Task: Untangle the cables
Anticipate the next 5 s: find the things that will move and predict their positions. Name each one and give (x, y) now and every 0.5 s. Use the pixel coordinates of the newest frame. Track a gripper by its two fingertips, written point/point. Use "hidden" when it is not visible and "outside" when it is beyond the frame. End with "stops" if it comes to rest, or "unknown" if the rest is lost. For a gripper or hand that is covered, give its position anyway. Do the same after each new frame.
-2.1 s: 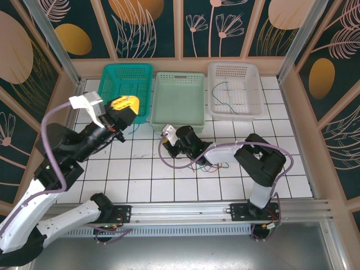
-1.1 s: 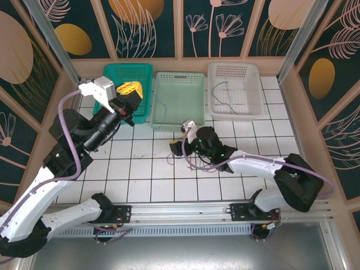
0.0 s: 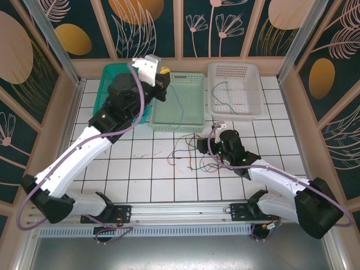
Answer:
blue cable: (176, 107) (171, 101) (175, 98) stops
red cable: (201, 154) (201, 154) (201, 154) (201, 154) (201, 154) (201, 154) (202, 153) (201, 152) (198, 148) (197, 144) (197, 144)
robot's left gripper: (166, 68)/(168, 69) (169, 57)/(170, 57) (176, 77)/(182, 78) (176, 94)/(185, 97) (165, 125)/(173, 127) (166, 123)/(174, 126) (166, 122)/(174, 125) (166, 122)/(174, 125) (171, 125)/(178, 127) (175, 133)/(181, 135) (171, 133)/(179, 136)
robot's right gripper: (200, 140)/(213, 137) (207, 142)/(221, 140) (212, 142)/(227, 142) (217, 140)/(230, 142) (215, 145)/(223, 147) (215, 150)/(220, 151) (216, 151)/(221, 152) (218, 150)/(218, 150) (210, 147)/(210, 147) (213, 143)/(213, 143) (213, 144)/(213, 144)

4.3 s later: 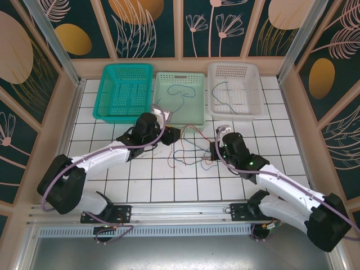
red cable: (193, 147) (194, 147) (195, 146) (194, 150) (192, 152) (190, 150) (191, 149) (190, 144) (182, 130) (166, 127) (137, 156)
red cable: (197, 145) (197, 144) (197, 144) (195, 147) (192, 150) (190, 148) (189, 147) (188, 147) (185, 149) stops
green cable: (201, 153) (201, 153) (201, 153) (198, 150) (195, 148) (194, 148) (194, 148) (195, 149) stops
robot's left gripper: (174, 129)/(180, 131) (174, 132)/(181, 135) (171, 135)/(178, 138) (176, 136)/(176, 136) (177, 134)/(177, 134) (181, 129)/(181, 130) (182, 130)/(182, 130) (182, 131)/(182, 132) (174, 118)/(174, 118) (151, 97)/(151, 97) (133, 87)/(136, 88)
robot's right gripper: (212, 143)/(212, 143) (214, 144)/(214, 144) (212, 144)/(212, 144) (213, 144)/(217, 143) (209, 141)/(220, 140) (192, 146)/(202, 143) (187, 136)/(200, 134) (184, 130)/(197, 128) (190, 135)/(200, 134) (195, 142)/(205, 141) (196, 140)/(208, 140)

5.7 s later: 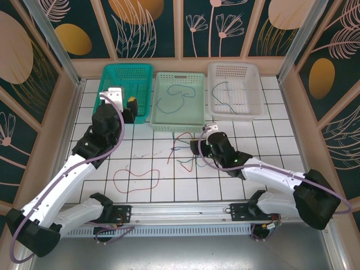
red cable: (136, 180) (136, 180) (136, 180) (139, 181) (144, 174) (143, 158) (143, 151) (142, 148) (142, 146) (142, 144) (144, 141)
robot's left gripper: (116, 98)/(131, 98) (114, 114)/(135, 111) (107, 118)/(129, 114) (104, 119)/(126, 115) (102, 120)/(125, 115) (109, 117)/(130, 115) (129, 123)/(145, 124) (140, 133)/(152, 134) (150, 140)/(161, 142) (155, 136)/(156, 136) (149, 121)/(150, 121)
robot's right gripper: (193, 141)/(207, 137) (160, 162)/(168, 154) (155, 176)/(162, 168) (158, 174)/(161, 171) (163, 158)/(163, 158) (158, 136)/(158, 136) (157, 124)/(157, 124) (156, 121)/(157, 121) (155, 121)/(155, 121) (156, 119)/(156, 119) (165, 117)/(176, 116)

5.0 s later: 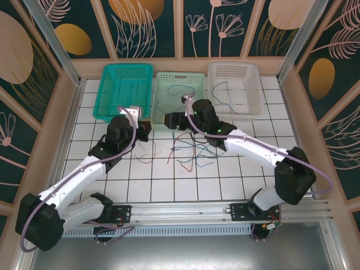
red cable: (144, 141) (128, 104) (125, 100) stops
robot's left gripper: (150, 121)/(150, 121) (130, 72)/(130, 72) (122, 66)/(123, 66) (128, 76)/(130, 76) (128, 80)/(142, 81) (129, 80)/(145, 76) (136, 85)/(144, 75) (135, 84)/(142, 75) (142, 94)/(157, 92) (144, 120)/(159, 120) (143, 124)/(158, 123)
robot's right gripper: (165, 117)/(175, 116) (189, 127)/(201, 126) (198, 133)/(211, 133) (204, 134)/(216, 135) (205, 136)/(219, 137) (205, 137)/(219, 138) (205, 137)/(220, 138) (205, 137)/(219, 138) (199, 146)/(209, 146) (188, 158)/(198, 158) (192, 157)/(192, 157)

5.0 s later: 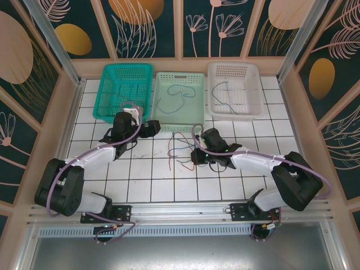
red cable: (181, 151) (182, 141) (184, 138) (185, 131) (183, 134) (180, 139) (185, 129) (191, 118) (194, 111) (195, 105) (197, 99)
robot's left gripper: (143, 124)/(158, 123) (152, 126)/(166, 126) (160, 124)/(172, 126) (170, 128)/(178, 130) (169, 125)/(171, 126) (154, 116)/(156, 117) (145, 110)/(158, 117) (148, 107)/(163, 115) (162, 111)/(175, 120) (185, 123)/(195, 131) (192, 122)/(197, 126)
robot's right gripper: (192, 157)/(192, 157) (194, 149)/(194, 149) (196, 147)/(197, 147) (197, 143)/(197, 143) (198, 146)/(198, 146) (194, 155)/(194, 155) (200, 147)/(200, 147) (209, 130)/(209, 130) (211, 127)/(211, 127) (212, 123)/(212, 123) (208, 123)/(208, 123)

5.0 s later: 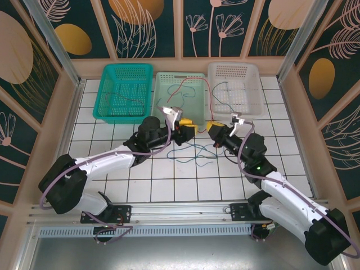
red cable: (197, 99) (198, 98) (215, 102) (222, 103) (221, 103) (198, 109) (186, 115) (184, 122) (183, 125) (182, 120) (182, 118)
robot's left gripper: (192, 122)/(197, 126) (196, 122)/(197, 123) (206, 132)/(206, 132) (210, 137)/(210, 137) (206, 139)/(209, 139) (176, 117)/(193, 119) (180, 105)/(196, 109) (181, 99)/(190, 101) (188, 99)/(189, 99) (180, 91)/(180, 90) (178, 88)/(178, 88)
robot's right gripper: (208, 123)/(208, 123) (210, 123)/(210, 123) (221, 127)/(221, 127) (227, 129)/(227, 129) (228, 128)/(228, 128) (212, 129)/(212, 129) (196, 133)/(196, 133) (192, 137)/(192, 137) (190, 139)/(200, 134) (195, 131)/(203, 134) (188, 134)/(195, 137)

